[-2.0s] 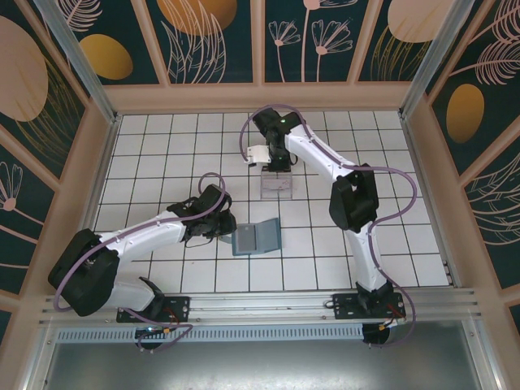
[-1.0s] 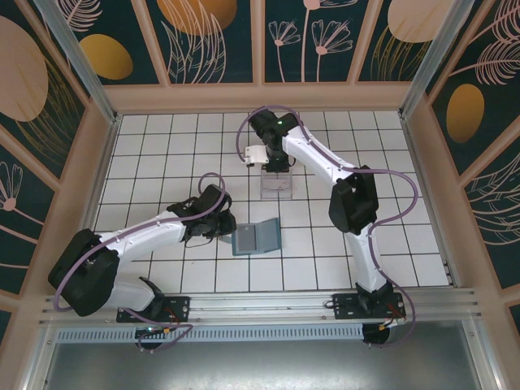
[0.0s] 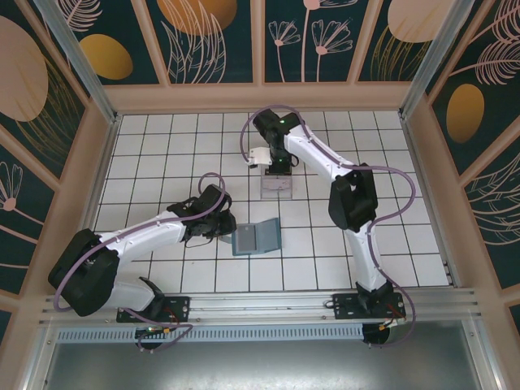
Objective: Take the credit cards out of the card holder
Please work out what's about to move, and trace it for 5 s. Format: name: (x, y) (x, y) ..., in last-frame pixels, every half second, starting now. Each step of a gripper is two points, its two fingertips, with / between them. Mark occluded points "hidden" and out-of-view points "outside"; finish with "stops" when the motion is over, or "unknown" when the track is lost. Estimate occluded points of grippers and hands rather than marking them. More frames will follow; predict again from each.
robot's left gripper: (228, 227)/(233, 225) (227, 227)/(232, 226) (227, 227)/(232, 226) (227, 227)/(232, 226) (227, 227)/(231, 226) (225, 223)/(230, 222) (207, 216)/(212, 214) (203, 209)/(207, 207) stops
robot's right gripper: (280, 170)/(280, 170) (278, 174)/(278, 174) (279, 176)/(279, 175) (279, 171)/(279, 165) (279, 162)/(279, 155) (272, 149)/(275, 141) (261, 173)/(266, 169) (246, 217)/(250, 216) (238, 233)/(241, 233) (236, 239)/(242, 239) (237, 238)/(245, 237)

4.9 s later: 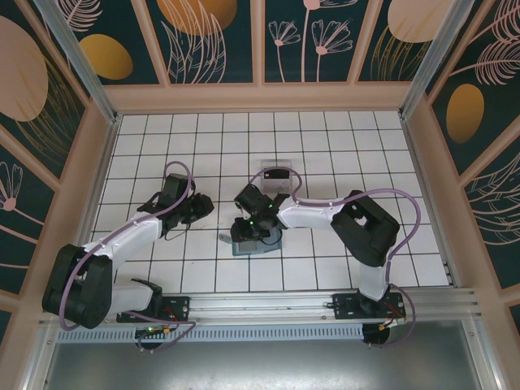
robot's right gripper: (236, 239)/(244, 238) (240, 238)/(249, 236) (239, 239)/(249, 236) (232, 242)/(243, 240) (229, 242)/(239, 240) (230, 241)/(241, 240) (239, 241)/(250, 239) (239, 242)/(250, 238) (246, 240)/(258, 236) (252, 238)/(264, 233) (260, 235)/(273, 229)

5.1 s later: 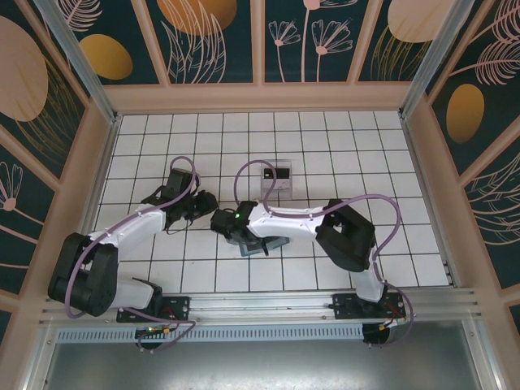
robot's left gripper: (210, 206)/(215, 204) (220, 209)/(225, 208) (235, 220)/(240, 219) (241, 236)/(244, 235) (241, 240)/(244, 239) (240, 240)/(243, 239) (240, 240)/(243, 240) (239, 238)/(241, 237) (230, 232)/(232, 231) (236, 224)/(238, 223) (236, 231)/(238, 231)
robot's right gripper: (263, 234)/(276, 229) (281, 235)/(295, 231) (277, 229)/(291, 228) (256, 219)/(266, 220) (252, 231)/(260, 232) (252, 233)/(261, 234) (256, 232)/(265, 233) (261, 233)/(270, 235) (259, 233)/(266, 236) (255, 229)/(263, 231) (254, 229)/(261, 232)

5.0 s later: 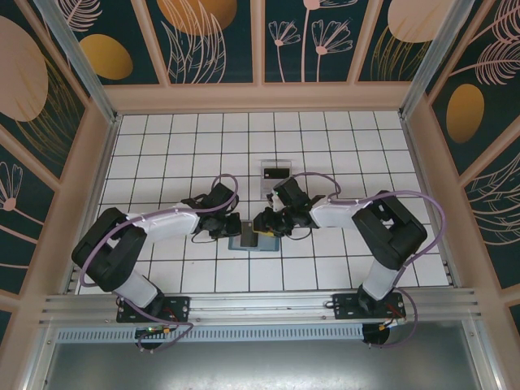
black credit card: (249, 234) (249, 234) (249, 234) (253, 233) (261, 219) (269, 201) (277, 185) (282, 174) (282, 170) (279, 171) (277, 173)
robot's left gripper: (236, 231)/(238, 231) (235, 231)/(238, 231) (235, 231)/(238, 231) (235, 232)/(238, 231) (234, 234)/(237, 234) (230, 225)/(233, 224) (221, 220)/(225, 219) stops
robot's right gripper: (254, 229)/(261, 232) (254, 231)/(259, 233) (255, 231)/(256, 232) (259, 230)/(259, 230) (267, 227)/(267, 227) (273, 201)/(273, 201) (285, 177)/(285, 177) (280, 169)/(280, 169) (278, 165)/(278, 165) (277, 169)/(277, 169) (276, 174)/(276, 171)

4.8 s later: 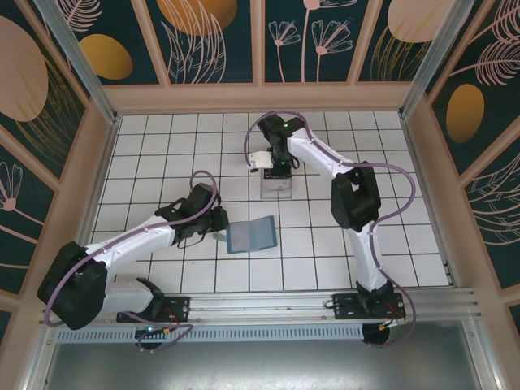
robot's left gripper: (220, 219)/(224, 219) (220, 220)/(224, 219) (218, 217)/(222, 216) (216, 215)/(221, 213) (203, 206)/(207, 204) (198, 205)/(203, 203) (198, 205)/(203, 203) (198, 205)/(203, 203) (200, 205)/(204, 203) stops
robot's right gripper: (277, 174)/(277, 173) (276, 168)/(275, 159) (270, 157)/(272, 149) (260, 178)/(267, 174) (236, 213)/(241, 212) (225, 236)/(231, 235) (227, 241)/(234, 240) (229, 240)/(237, 239) (236, 239)/(245, 237) (237, 240)/(247, 237) (224, 239)/(233, 237)

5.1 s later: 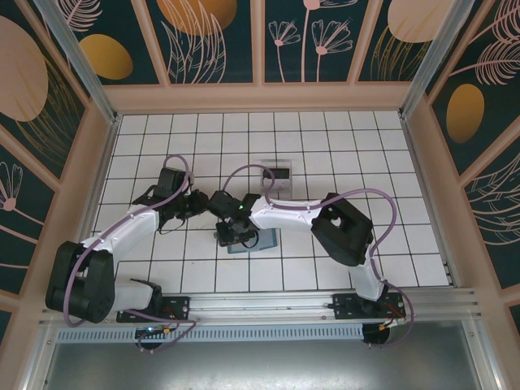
robot's left gripper: (203, 205)/(207, 203) (203, 205)/(207, 204) (203, 206)/(207, 204) (203, 206)/(207, 204) (203, 207)/(208, 205) (204, 207)/(209, 205) (218, 208)/(222, 207) (228, 216)/(232, 215) (234, 226)/(238, 225) stops
robot's right gripper: (226, 241)/(234, 239) (229, 241)/(238, 239) (237, 239)/(245, 237) (239, 239)/(250, 234) (250, 236)/(261, 230) (258, 234)/(270, 227) (274, 233)/(288, 228) (273, 243)/(286, 239) (267, 229)/(280, 227) (254, 223)/(259, 223) (255, 227)/(263, 227)

